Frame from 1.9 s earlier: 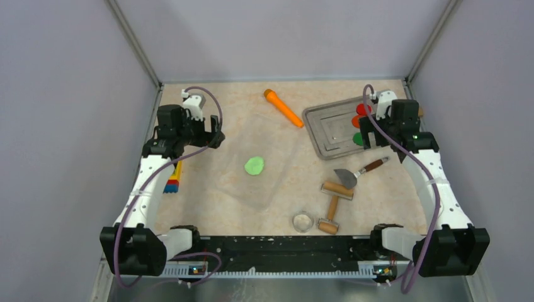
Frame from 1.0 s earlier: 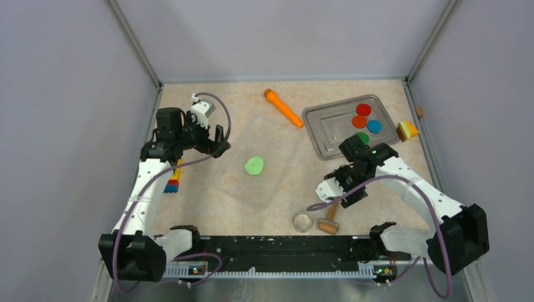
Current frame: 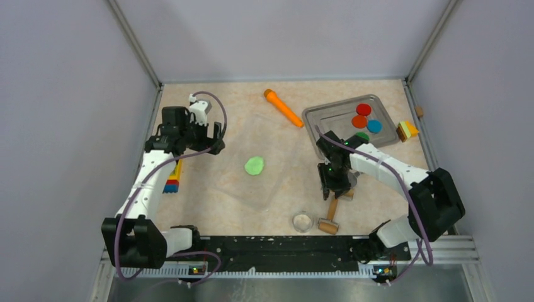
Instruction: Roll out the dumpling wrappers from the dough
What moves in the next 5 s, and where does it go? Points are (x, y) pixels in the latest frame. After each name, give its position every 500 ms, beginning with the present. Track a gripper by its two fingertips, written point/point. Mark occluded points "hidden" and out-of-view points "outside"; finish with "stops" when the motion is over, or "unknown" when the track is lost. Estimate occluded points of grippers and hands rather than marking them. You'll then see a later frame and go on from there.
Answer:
wooden double-ended roller: (333, 207) (331, 207) (326, 200) (313, 175) (299, 142) (295, 133) (294, 132) (284, 132) (284, 130) stops
robot's left gripper: (203, 140)/(224, 145) (204, 143)/(225, 148) (207, 144)/(227, 149) (238, 140)/(253, 156) (267, 128)/(277, 133) (278, 131)/(284, 126) (280, 131)/(282, 129) (273, 132)/(273, 129) (272, 129)/(272, 126) stops
robot's right gripper: (326, 197)/(335, 197) (325, 208)/(336, 209) (329, 204)/(331, 204) (307, 173)/(310, 172) (299, 145)/(300, 142) (293, 134)/(295, 130) (292, 134)/(295, 129) (309, 113)/(329, 102) (310, 140)/(316, 148) (301, 138)/(305, 146) (301, 135)/(303, 139)

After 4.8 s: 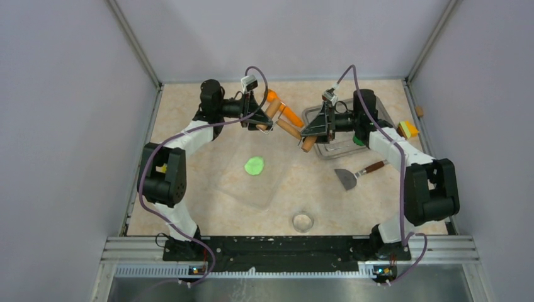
wooden double-ended roller: (286, 128) (288, 133) (290, 138) (290, 154) (290, 158) (293, 154) (296, 150) (301, 149) (304, 148) (306, 148) (309, 147)
robot's left gripper: (273, 126)/(272, 122) (274, 126)/(274, 123) (257, 132)/(266, 134) (276, 134)/(277, 157) (285, 151)/(282, 166) (286, 155)/(285, 160) (290, 151)/(291, 155) (296, 149)/(297, 153) (298, 149)/(299, 154) (296, 145)/(299, 155) (238, 123)/(249, 128)
robot's right gripper: (300, 134)/(302, 140) (302, 134)/(303, 137) (302, 142)/(304, 144) (301, 155)/(302, 157) (300, 158)/(302, 160) (302, 156)/(304, 158) (303, 147)/(312, 151) (304, 146)/(309, 149) (303, 144)/(308, 147) (306, 146)/(309, 148) (310, 145)/(313, 146)

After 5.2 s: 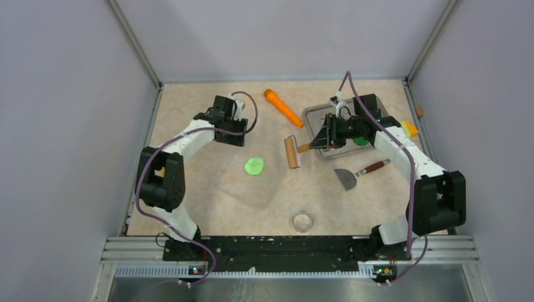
wooden double-ended roller: (310, 147) (311, 148) (306, 141) (292, 149) (282, 156) (280, 158) (277, 161) (281, 159) (286, 157) (291, 152) (282, 159)
light green dough: (255, 166) (255, 166) (256, 168) (258, 173) (259, 176) (259, 176) (259, 176) (260, 175) stops
robot's left gripper: (231, 142)/(243, 144) (225, 149)/(233, 150) (226, 162)/(226, 162) (223, 177)/(234, 174) (259, 150)/(268, 164) (273, 151)/(278, 162) (274, 159)/(275, 162) (277, 160)/(279, 163) (284, 157)/(286, 160) (290, 151)/(291, 153) (279, 155)/(280, 158)
robot's right gripper: (311, 146)/(314, 146) (312, 147)/(315, 147) (310, 140)/(314, 140) (290, 149)/(294, 149) (282, 154)/(286, 155) (279, 153)/(283, 155) (276, 157)/(280, 158) (278, 158)/(283, 159) (285, 155)/(289, 156) (289, 149)/(293, 149) (278, 153)/(282, 153)

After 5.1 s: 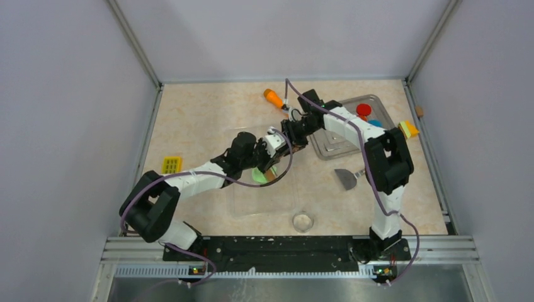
wooden double-ended roller: (280, 160) (277, 157) (278, 153) (272, 160) (269, 163) (263, 169) (256, 172) (263, 152) (268, 152) (267, 159) (264, 164)
light green dough: (264, 174) (258, 176) (255, 177) (256, 178) (256, 178) (251, 182) (246, 187) (255, 176) stops
clear plastic mat: (262, 170) (257, 172) (255, 173) (255, 173) (254, 173) (249, 177) (246, 182) (257, 171) stops
robot's left gripper: (278, 157)/(279, 160) (272, 163)/(274, 165) (277, 147)/(279, 150) (270, 159)/(272, 161) (265, 164)/(268, 167) (257, 169)/(260, 171) (247, 168)/(258, 176) (216, 162)/(231, 161) (214, 174)/(225, 171) (228, 171)/(228, 171) (229, 170)/(229, 170)
robot's right gripper: (277, 155)/(281, 155) (272, 160)/(276, 160) (276, 145)/(281, 145) (269, 156)/(273, 156) (266, 162)/(270, 162) (258, 166)/(262, 166) (256, 168)/(260, 168) (263, 152)/(266, 151) (270, 151)/(273, 149) (266, 158)/(270, 158) (267, 163)/(271, 162)

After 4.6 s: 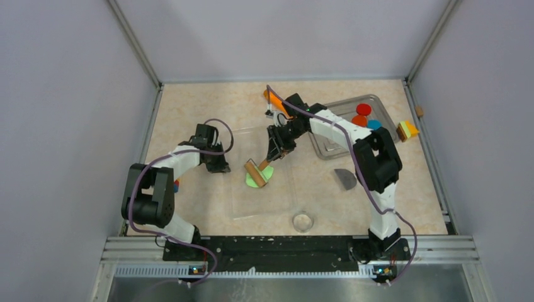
wooden double-ended roller: (269, 160) (263, 165) (258, 171) (257, 172) (265, 156) (267, 165) (266, 168) (263, 165) (257, 155) (261, 158) (272, 172)
robot's right gripper: (268, 161)/(272, 160) (266, 163)/(270, 162) (256, 171)/(260, 170) (256, 177)/(260, 176) (274, 164)/(272, 158) (269, 165)/(266, 159) (269, 173)/(265, 168) (267, 170)/(264, 164) (261, 159)/(258, 153) (264, 155)/(262, 148) (277, 174)/(274, 168)

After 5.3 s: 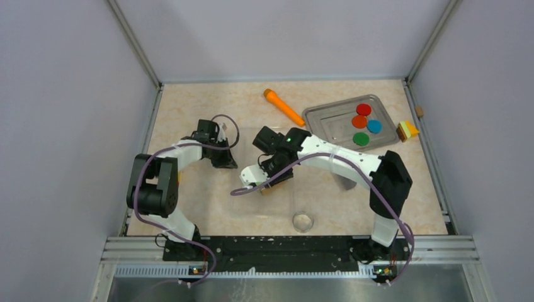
wooden double-ended roller: (274, 175) (262, 163) (261, 163) (265, 169) (267, 176) (272, 185) (269, 149) (279, 160) (282, 156) (275, 161) (268, 166)
robot's right gripper: (280, 180)/(276, 175) (274, 173)/(271, 166) (266, 165)/(264, 159) (271, 174)/(267, 168) (273, 179)/(270, 173) (278, 187)/(275, 181) (269, 153)/(269, 147) (280, 164)/(283, 162) (282, 156)/(285, 156) (277, 159)/(280, 159) (269, 166)/(272, 165)

